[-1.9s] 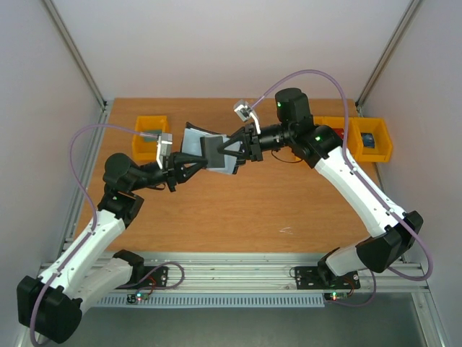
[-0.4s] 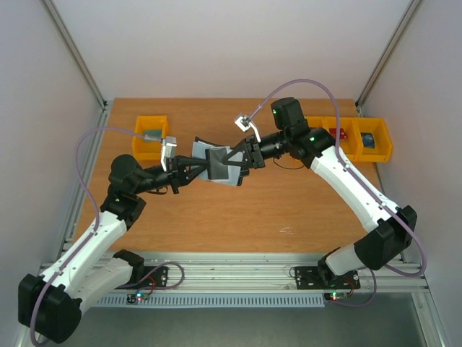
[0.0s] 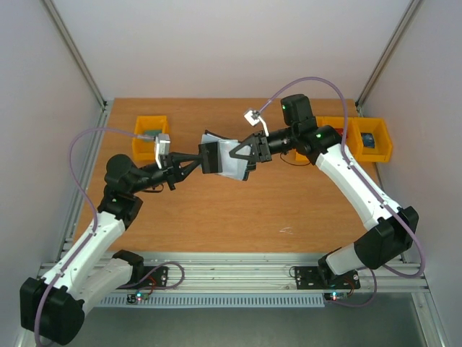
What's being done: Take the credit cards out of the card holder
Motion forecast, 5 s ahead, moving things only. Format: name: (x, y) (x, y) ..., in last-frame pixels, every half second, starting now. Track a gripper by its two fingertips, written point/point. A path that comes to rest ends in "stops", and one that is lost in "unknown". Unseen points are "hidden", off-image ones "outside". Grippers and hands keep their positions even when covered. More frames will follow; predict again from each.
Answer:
black card holder with clear sleeves: (226, 156) (230, 170) (219, 193) (222, 201) stops
black credit card: (210, 158) (198, 149) (198, 147) (199, 146) (201, 149) (203, 152) (237, 136) (280, 121) hidden hidden (308, 135)
robot's left gripper: (202, 156)/(202, 156) (189, 149)/(189, 149) (191, 148)/(191, 148) (191, 148)/(191, 148) (193, 150)/(193, 150) (196, 152)/(196, 152) (179, 138)/(194, 149) (151, 170)/(173, 167) (154, 179)/(176, 176) stops
robot's right gripper: (230, 154)/(230, 153) (236, 160)/(236, 159) (217, 187)/(218, 187) (242, 179)/(251, 177) (227, 151)/(229, 134) (208, 151)/(208, 149) (227, 136)/(227, 136) (299, 116)/(299, 116) (310, 124)/(310, 124) (308, 122)/(308, 122) (307, 127)/(306, 123)

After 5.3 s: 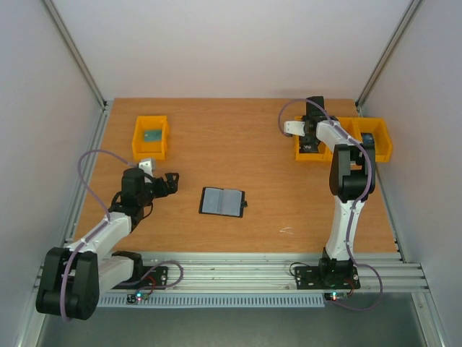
black card holder with clear sleeves: (222, 202) (222, 202) (222, 202) (222, 202) (222, 202) (221, 202) (220, 183) (219, 148) (216, 140) (217, 149) (222, 144)
robot's left gripper: (156, 178)/(178, 174) (160, 172)/(181, 172) (175, 177)/(194, 181) (191, 195)/(210, 202) (202, 197)/(215, 203) (208, 203)/(213, 206) (210, 192)/(211, 193) (208, 150)/(209, 152) (205, 150)/(206, 152) (207, 159)/(207, 160) (206, 159)/(207, 161)
robot's right gripper: (308, 132)/(304, 122) (311, 102)/(312, 84) (248, 125)/(260, 114) (230, 192)/(239, 188) (224, 199)/(230, 197) (213, 191)/(215, 190) (213, 180)/(216, 178) (230, 152)/(233, 137) (232, 151)/(239, 134) (231, 163)/(239, 132) (224, 154)/(224, 153)

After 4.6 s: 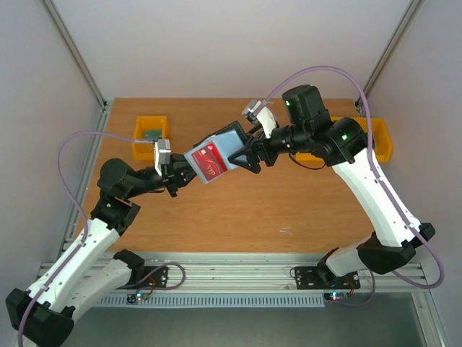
black card holder with clear sleeves: (217, 151) (222, 142) (227, 134) (222, 141) (217, 143) (206, 137) (204, 135) (209, 138) (209, 137) (213, 142) (214, 142)
red VIP card: (209, 161) (213, 152) (216, 144) (212, 152) (207, 152) (199, 145) (197, 145) (202, 148) (202, 149) (207, 148) (208, 148)
robot's left gripper: (207, 160)/(207, 161) (206, 158)/(206, 160) (203, 161)/(210, 184) (203, 146)/(210, 167) (209, 159)/(209, 160) (191, 145)/(192, 146) (200, 149)/(201, 150) (202, 154)/(203, 155) stops
robot's right gripper: (232, 163)/(239, 132) (224, 154)/(224, 153) (235, 143)/(235, 142) (229, 152)/(229, 151) (228, 155)/(228, 153) (246, 146)/(250, 133) (208, 157)/(210, 149) (212, 151)/(213, 144) (212, 149)/(212, 149) (218, 146)/(218, 146) (215, 154)/(215, 151)

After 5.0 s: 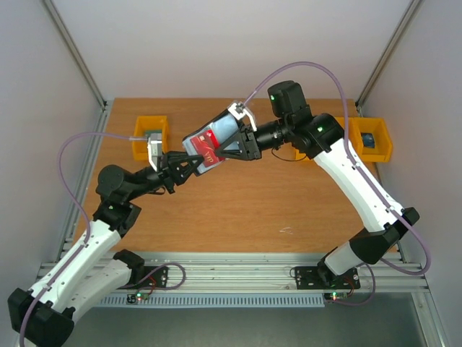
black card holder with clear sleeves: (214, 142) (215, 149) (215, 169) (213, 187) stops
red VIP card: (208, 148) (236, 139) (255, 140) (259, 150) (256, 161) (234, 180) (215, 196) (204, 165) (184, 120) (181, 115) (182, 115)
robot's left gripper: (203, 154)/(203, 156) (204, 156)/(204, 158) (203, 174)/(204, 175) (204, 190)/(207, 190) (169, 186)/(190, 182) (185, 157)/(200, 180) (206, 189)/(205, 202) (203, 168)/(203, 168) (176, 120)/(176, 120) stops
robot's right gripper: (215, 154)/(215, 152) (233, 147)/(233, 147) (262, 144)/(262, 144) (264, 158)/(264, 158) (267, 160)/(267, 160) (241, 170)/(241, 170) (221, 197)/(221, 197) (222, 181)/(220, 163) (198, 141)/(192, 132) (181, 127)/(177, 123) (182, 121)/(182, 121)

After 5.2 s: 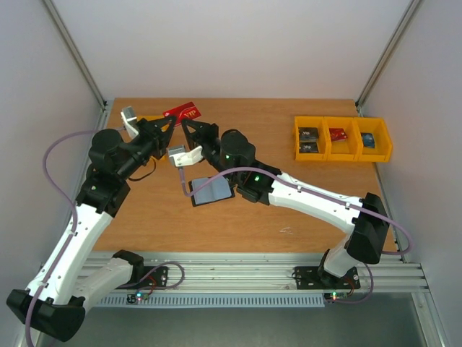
red VIP card: (182, 114) (182, 112) (184, 111) (209, 106) (313, 128) (338, 134) stops
robot's left gripper: (176, 117)/(176, 117) (176, 116)/(176, 116) (177, 115)/(177, 115) (169, 133)/(173, 114) (144, 150)/(155, 135) (153, 150)/(167, 135) (165, 134)/(180, 122) (171, 134)/(187, 123) (170, 134)/(188, 124) (169, 134)/(187, 124) (166, 136)/(184, 127)
robot's right gripper: (182, 119)/(182, 119) (183, 115)/(182, 114) (184, 109)/(184, 109) (211, 101)/(211, 101) (327, 110)/(327, 110) (341, 130)/(341, 130) (344, 123)/(344, 123) (342, 127)/(342, 127) (342, 130)/(341, 121) (346, 133)/(345, 110) (349, 114)/(351, 91)

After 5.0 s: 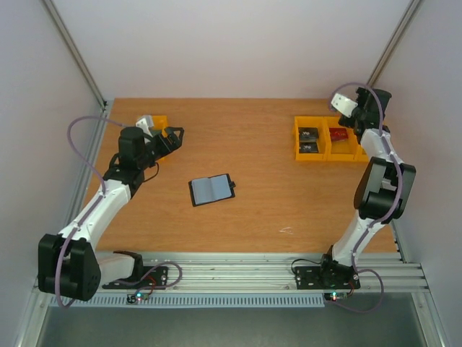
black card holder with clear sleeves: (212, 189) (212, 189) (212, 189) (212, 189) (212, 189) (214, 185) (212, 171) (201, 152) (198, 147) (187, 156) (179, 166)
red patterned card: hidden hidden hidden hidden hidden (204, 187) (203, 174) (193, 157) (189, 153) (183, 155) hidden
robot's left gripper: (164, 140)/(183, 130) (161, 183)/(180, 173) (159, 203)/(176, 188) (158, 202)/(174, 186) (158, 202)/(174, 186) (167, 199)/(183, 186) (178, 189)/(193, 181) (179, 162)/(187, 159) (187, 155)/(187, 155) (170, 163)/(171, 163) (176, 163)/(177, 164)
robot's right gripper: (347, 109)/(351, 85) (245, 97)/(261, 72) (197, 184)/(212, 169) (197, 198)/(212, 182) (202, 192)/(207, 188) (209, 187)/(209, 187) (208, 162)/(208, 162) (203, 150)/(203, 150) (200, 148)/(201, 148) (221, 145)/(228, 138) (195, 158)/(199, 150)

